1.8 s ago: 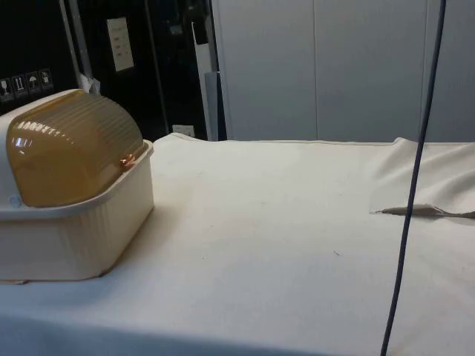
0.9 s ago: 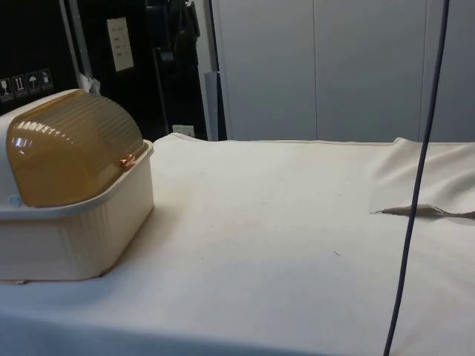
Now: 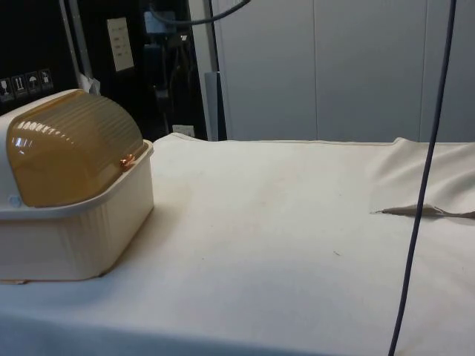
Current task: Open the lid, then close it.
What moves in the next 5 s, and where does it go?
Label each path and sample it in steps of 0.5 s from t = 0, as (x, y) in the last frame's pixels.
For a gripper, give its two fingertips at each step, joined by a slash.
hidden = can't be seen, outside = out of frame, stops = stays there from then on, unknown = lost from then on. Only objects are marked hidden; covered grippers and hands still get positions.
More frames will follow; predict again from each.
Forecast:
amber translucent lid: (74, 148) (74, 148) (74, 148) (74, 148) (74, 148) (74, 148) (74, 148) (74, 148) (71, 148) (65, 146) (57, 142)
cream storage box: (68, 194) (68, 194) (68, 194) (68, 194) (68, 194) (68, 194) (68, 194) (68, 194) (66, 194) (63, 192) (60, 189)
black two-finger gripper: (163, 111)/(182, 99) (154, 129)/(174, 116) (150, 142)/(168, 129) (145, 151)/(161, 138) (141, 161)/(155, 148) (139, 166)/(149, 155) (142, 165)/(145, 160) (137, 167)/(140, 163) (132, 166)/(134, 163) (125, 161)/(128, 158) (117, 154)/(121, 151)

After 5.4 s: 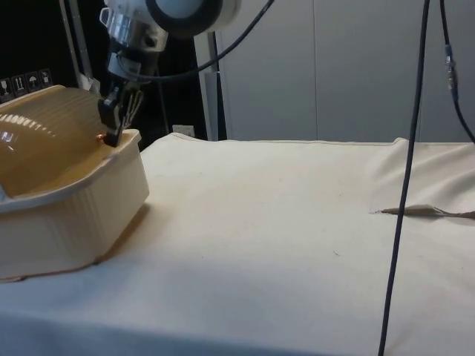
cream storage box: (58, 187) (63, 191) (67, 193) stops
black two-finger gripper: (110, 144)/(114, 141) (99, 133)/(104, 131) (85, 121)/(89, 120) (70, 107)/(75, 106) (56, 90)/(60, 90) (46, 60)/(50, 61) (38, 43)/(41, 44) (34, 38)/(38, 40) (29, 35)/(33, 36) (22, 31)/(36, 33) (13, 30)/(47, 31)

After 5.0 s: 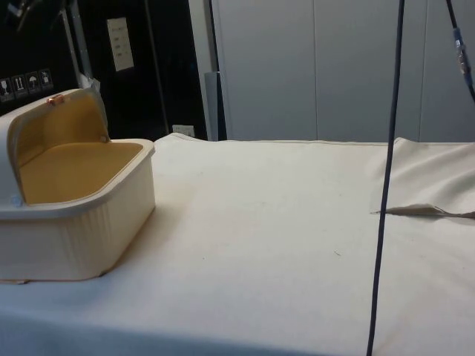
black two-finger gripper: (13, 30)/(47, 31) (7, 45)/(42, 43) (6, 63)/(33, 59) (16, 67)/(21, 67) (21, 77)/(24, 77) (26, 85)/(30, 85) (32, 91)/(36, 91) (37, 97)/(41, 97) (42, 99)/(47, 99) (50, 100)/(55, 99) (63, 103)/(68, 101)

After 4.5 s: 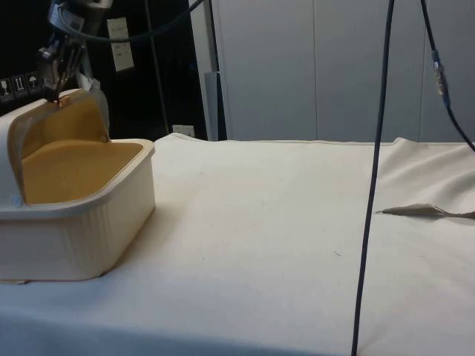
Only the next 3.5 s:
amber translucent lid: (46, 136) (51, 136) (58, 138) (65, 142) (75, 148) stops
black two-finger gripper: (50, 100)/(55, 99) (63, 103)/(68, 101) (82, 114)/(86, 112) (101, 128)/(105, 126) (121, 144)/(124, 141) (143, 150)/(146, 147) (165, 143)/(168, 140) (176, 137)/(178, 134)

